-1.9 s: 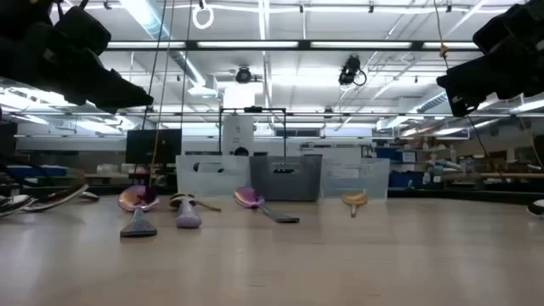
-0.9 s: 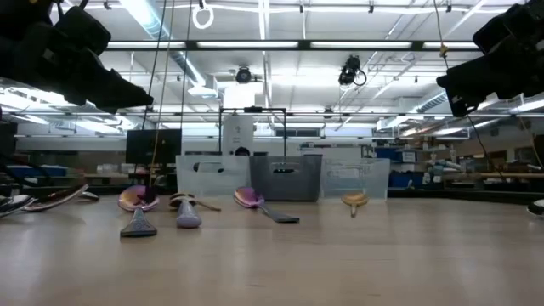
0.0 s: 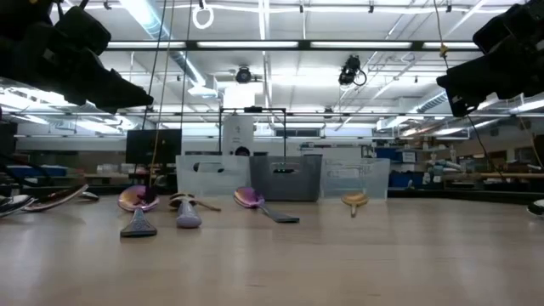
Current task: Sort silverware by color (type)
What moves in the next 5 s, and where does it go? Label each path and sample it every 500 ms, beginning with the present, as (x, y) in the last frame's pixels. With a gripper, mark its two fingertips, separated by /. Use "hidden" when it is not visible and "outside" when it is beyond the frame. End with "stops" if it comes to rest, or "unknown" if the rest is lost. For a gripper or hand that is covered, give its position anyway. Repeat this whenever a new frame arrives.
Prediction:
robot's left gripper: (153, 99)/(146, 93) (161, 59)/(154, 49) (157, 8)/outside outside outside (148, 18)/(144, 0) (157, 42)/(159, 26) (167, 42)/(173, 27) (185, 35)/(191, 19) (199, 0)/outside (196, 5)/outside
robot's right gripper: (446, 76)/(436, 84) (446, 76)/(436, 84) (446, 76)/(436, 84) outside/(435, 2) outside (440, 23)/(437, 34) (390, 54)/(391, 60) (386, 70)/(388, 75) (378, 61)/(380, 66) (379, 31)/(381, 36) (385, 23)/(389, 28)

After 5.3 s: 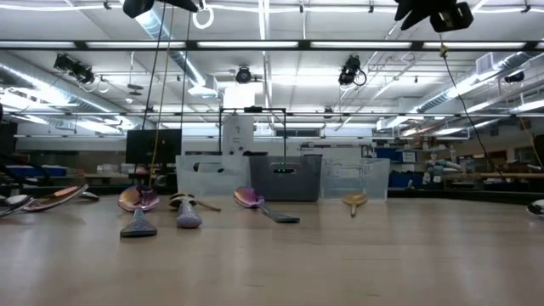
robot's left gripper: (198, 11)/outside (202, 24)/(210, 9) (201, 26)/(209, 13) (203, 32)/(211, 20) (204, 36)/(213, 24) (205, 44)/(213, 34) (204, 49)/(213, 40) (196, 44)/(204, 36) stops
robot's right gripper: (398, 21)/(404, 31) (402, 13)/(411, 29) (419, 20)/(429, 35) (455, 52)/(466, 64) (541, 97)/outside outside outside outside outside outside outside

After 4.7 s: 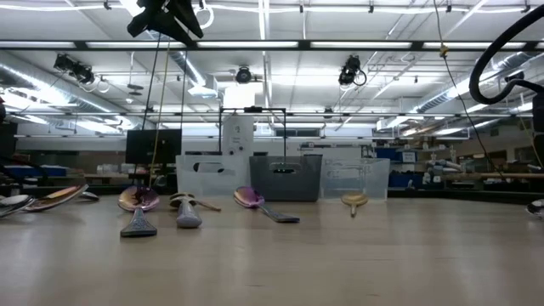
iridescent purple spoon: hidden hidden (539, 162) (485, 151) (432, 141) (387, 135) (356, 135) (333, 136) (340, 145) (342, 157) (342, 169)
robot's left gripper: (194, 45)/(202, 37) (194, 45)/(203, 37) (195, 44)/(204, 36) (196, 43)/(205, 35) (197, 38)/(205, 27) stops
robot's right gripper: outside outside outside (530, 158)/(532, 159) (440, 151)/(442, 151) (374, 135)/(375, 136) (341, 133)/(342, 134) (331, 138)/(332, 138) (346, 148)/(346, 148) (344, 161)/(345, 162) (344, 174)/(345, 175)

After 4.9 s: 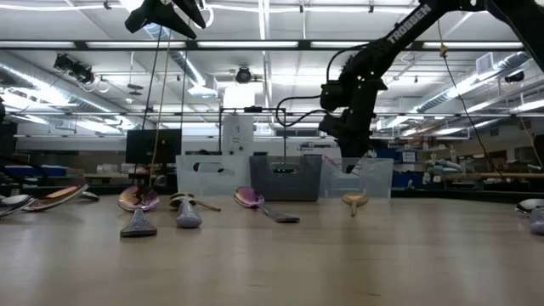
iridescent purple spoon: (342, 167) (342, 177) (342, 183) (342, 186) stops
robot's left gripper: (196, 37)/(205, 28) (196, 38)/(205, 28) (196, 38)/(205, 28) (191, 42)/(200, 33) (191, 40)/(200, 31) (186, 34)/(195, 22) (181, 38)/(190, 27) (180, 38)/(190, 28) (171, 32)/(180, 19) (130, 43)/(140, 31) (102, 54)/(114, 43)
robot's right gripper: (345, 172)/(345, 172) (343, 185)/(344, 185) (344, 193)/(347, 194) (337, 176)/(346, 178) (316, 146)/(324, 150) (308, 137)/(316, 141) (310, 124)/(318, 129) (298, 120)/(308, 126) (264, 103)/(276, 113) (295, 115)/(305, 123) (334, 115)/(339, 118)

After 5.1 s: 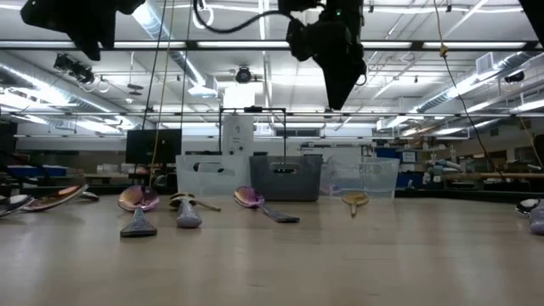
large iridescent purple spoon: (139, 210) (139, 210) (139, 210) (139, 210) (136, 210) (121, 213) (107, 215) (125, 188) (187, 140) (260, 111) (285, 84)
robot's left gripper: (97, 60)/(110, 49) (111, 92)/(126, 80) (109, 144)/(134, 135) (123, 179)/(153, 172) (119, 194)/(149, 189) (126, 213)/(156, 210) (120, 218)/(124, 218) (128, 192)/(131, 191) (191, 141)/(194, 140) (266, 109)/(268, 108) (285, 77)/(286, 76)
robot's right gripper: (334, 107)/(338, 110) (320, 55)/(324, 60) (329, 39)/(333, 45) (336, 34)/(339, 40) (337, 24)/(338, 31) (333, 19)/(334, 27) (326, 24)/(327, 30) (324, 30)/(327, 36) (325, 38)/(329, 44) (330, 43)/(335, 49) (315, 48)/(322, 55)

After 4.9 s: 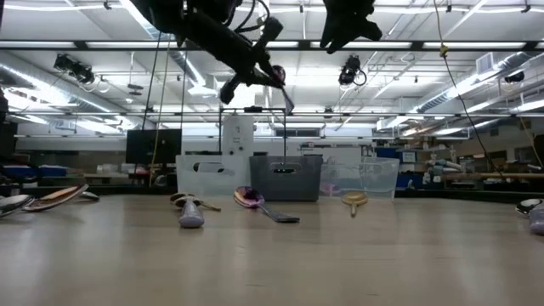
large iridescent purple spoon: (283, 88) (290, 68) (292, 61) (289, 63) (291, 72) (316, 107) (340, 142) (349, 156) (351, 165) (353, 177) (354, 188)
robot's left gripper: (283, 84)/(284, 83) (289, 64)/(290, 63) (290, 55)/(290, 53) (288, 57)/(288, 55) (282, 78)/(290, 65) (261, 91)/(271, 79) (257, 93)/(267, 80) (261, 87)/(270, 73) (265, 77)/(275, 61) (202, 110)/(213, 103) (163, 136)/(173, 132)
robot's right gripper: (321, 47)/(328, 54) (294, 54)/(304, 63) (294, 70)/(302, 77) (295, 84)/(296, 84) (299, 90)/(300, 90) (327, 112)/(327, 113) (354, 157)/(355, 158) (365, 172)/(366, 173) (367, 174)/(368, 175) (365, 174)/(370, 176) (346, 145)/(352, 149)

